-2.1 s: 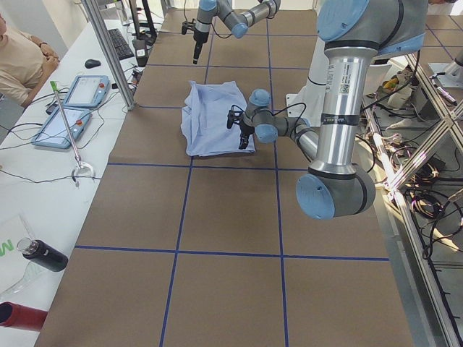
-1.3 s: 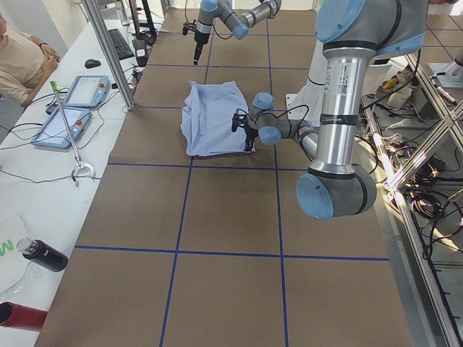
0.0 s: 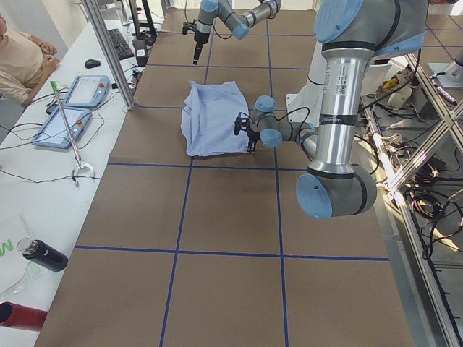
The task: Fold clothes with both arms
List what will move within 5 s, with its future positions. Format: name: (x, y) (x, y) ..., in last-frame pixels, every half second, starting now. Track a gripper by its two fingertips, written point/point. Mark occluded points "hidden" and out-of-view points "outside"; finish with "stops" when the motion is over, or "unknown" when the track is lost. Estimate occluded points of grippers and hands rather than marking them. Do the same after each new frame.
light blue shirt: (216, 119) (209, 122) (202, 124) (195, 126) (193, 126) (192, 125) stops
robot's left gripper: (249, 152)/(249, 148) (246, 150)/(246, 150) (213, 162)/(213, 161) (168, 164)/(168, 163) (149, 149)/(150, 148) (149, 146)/(156, 137) (156, 145)/(164, 131) (156, 144)/(165, 131) (156, 143)/(165, 130) (162, 139)/(171, 125) (171, 137)/(179, 123)
robot's right gripper: (195, 65)/(197, 57) (196, 66)/(198, 58) (196, 67)/(198, 58) (197, 67)/(199, 59) (196, 68)/(199, 59) (197, 73)/(201, 66) (208, 92)/(215, 85) (209, 107)/(217, 98) (208, 101)/(213, 91) (211, 89)/(217, 81) (222, 96)/(231, 91)

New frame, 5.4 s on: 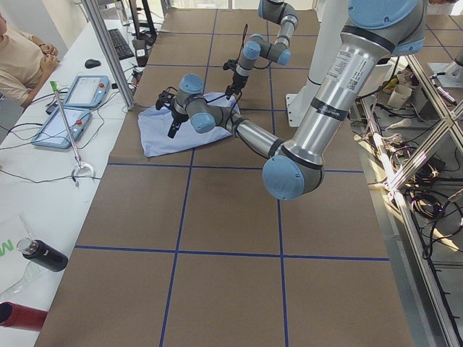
robot's left gripper: (171, 137)/(179, 123) (171, 137)/(179, 123) (172, 137)/(179, 123) (172, 137)/(179, 123) (172, 137)/(179, 123) (172, 137)/(180, 123) (189, 134)/(195, 118) (228, 128)/(228, 112) (250, 131)/(247, 116) (254, 129)/(251, 117) (253, 129)/(250, 116)
robot's right gripper: (228, 100)/(236, 95) (228, 103)/(236, 98) (228, 104)/(235, 100) (228, 105)/(234, 101) (229, 106)/(232, 104) (230, 105)/(230, 104) (231, 98)/(231, 98) stops

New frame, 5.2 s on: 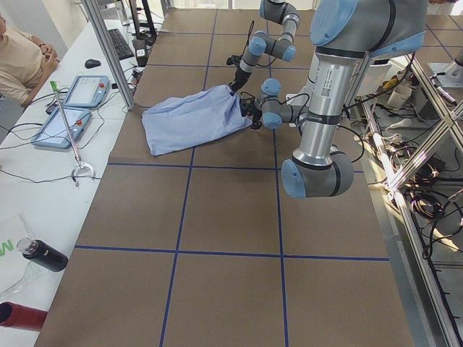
light blue shirt: (195, 121) (195, 121) (195, 120) (201, 117) (209, 113) (217, 109) (216, 109) (210, 111) (205, 112) (200, 110) (199, 109)
robot's left gripper: (252, 128)/(250, 116) (251, 127)/(249, 117) (250, 121)/(250, 121) (250, 114)/(250, 114) (257, 102)/(257, 102) (263, 94)/(263, 93) (238, 95)/(238, 95) (212, 102)/(212, 102) (195, 115)/(195, 115) (186, 126)/(187, 122) (183, 128)/(188, 115)
robot's right gripper: (232, 96)/(232, 96) (232, 96)/(232, 96) (232, 96)/(232, 96) (239, 94)/(239, 94) (259, 81)/(260, 81) (258, 71)/(258, 71) (237, 70)/(238, 70) (215, 78)/(215, 78) (195, 91)/(196, 91) (191, 96)/(192, 95) (184, 77)/(189, 68)

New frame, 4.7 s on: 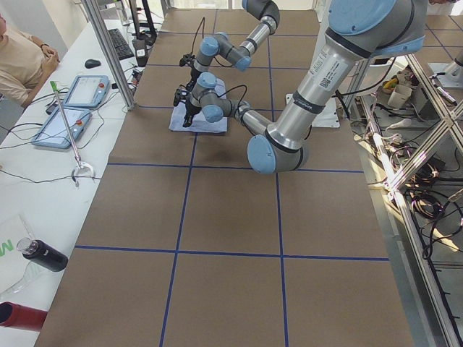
robot's left gripper: (184, 126)/(186, 120) (182, 130)/(190, 116) (180, 152)/(193, 139) (184, 207)/(200, 191) (209, 246)/(218, 221) (225, 251)/(230, 224) (222, 249)/(226, 222) stops
robot's right gripper: (188, 94)/(192, 90) (186, 66)/(190, 56) (196, 30)/(196, 21) (210, 6)/outside (229, 7)/(226, 0) (235, 10)/(232, 3) (237, 10)/(235, 4) (239, 9)/(237, 3) stops

